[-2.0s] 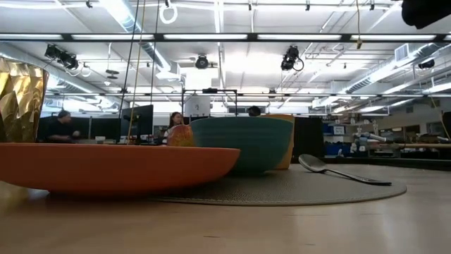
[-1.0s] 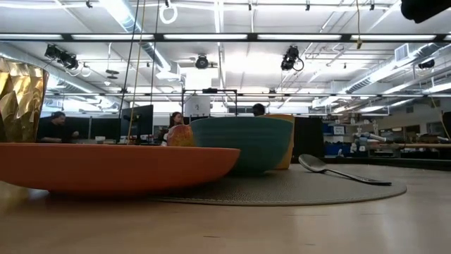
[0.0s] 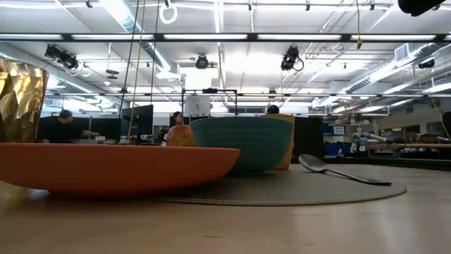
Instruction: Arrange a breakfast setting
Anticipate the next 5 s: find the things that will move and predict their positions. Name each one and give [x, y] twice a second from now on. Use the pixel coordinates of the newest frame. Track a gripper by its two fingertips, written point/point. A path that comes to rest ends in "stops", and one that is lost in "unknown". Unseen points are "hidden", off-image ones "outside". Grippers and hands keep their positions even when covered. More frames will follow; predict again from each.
light blue cereal box: hidden hidden hidden hidden hidden [319, 7] [322, 20] [326, 42] [310, 47] [298, 45] [288, 44]
robot's right gripper: outside outside outside outside outside outside outside outside/[359, 3] outside outside outside

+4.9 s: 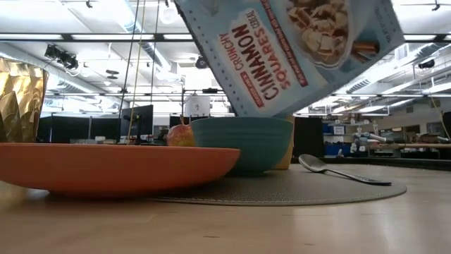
light blue cereal box: [289, 44] [281, 45] [278, 47] [279, 46] [281, 45] [283, 44] [287, 42] [290, 41] stops

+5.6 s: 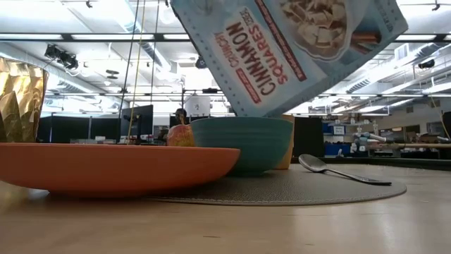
light blue cereal box: [288, 44] [301, 46] [315, 47] [331, 47] hidden hidden hidden hidden hidden hidden hidden
robot's right gripper: outside outside outside outside/[361, 1] outside outside outside outside outside outside outside

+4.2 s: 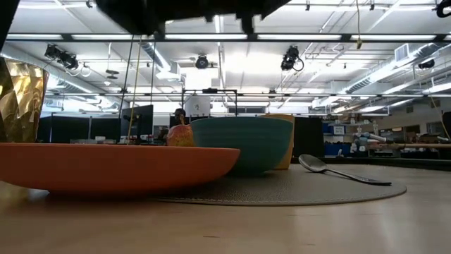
light blue cereal box: hidden hidden hidden [334, 6] [321, 4] [309, 1] [313, 11] [316, 13] [322, 24] [331, 44] [340, 63]
robot's right gripper: outside outside outside outside outside outside outside outside outside outside [336, 19]/[336, 19]

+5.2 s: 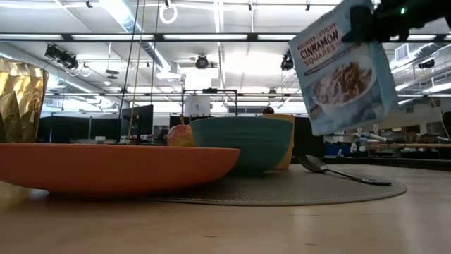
light blue cereal box: [343, 71] [347, 104] [341, 108] [338, 107] [333, 107] [331, 108] [332, 108] stops
robot's right gripper: [341, 38]/[341, 38] [346, 78]/[346, 78] [344, 102]/[345, 102] [338, 102]/[348, 101] [325, 86]/[340, 86] [323, 68]/[339, 66] [328, 73]/[345, 73] [328, 73]/[345, 74] [330, 66]/[346, 67] [329, 49]/[343, 54] [332, 45]/[346, 51]

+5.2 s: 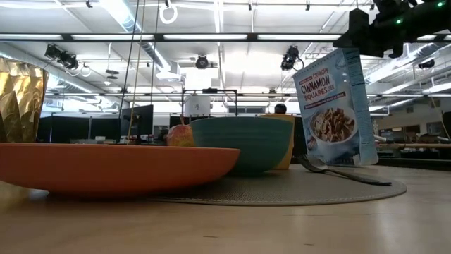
robot's left gripper: outside outside outside outside outside outside [131, 7]/[131, 7] [126, 34]/[126, 34] [103, 18]/[103, 18] [93, 8]/[92, 8] [107, 36]/[107, 36]
robot's right gripper: [332, 45]/[346, 51] [337, 38]/[351, 44] [342, 29]/[355, 37] [344, 26]/[356, 33] outside/[346, 7] outside [392, 25]/[392, 25] [406, 34]/[405, 34] [398, 21]/[397, 21] [383, 34]/[382, 34] [370, 53]/[369, 53]

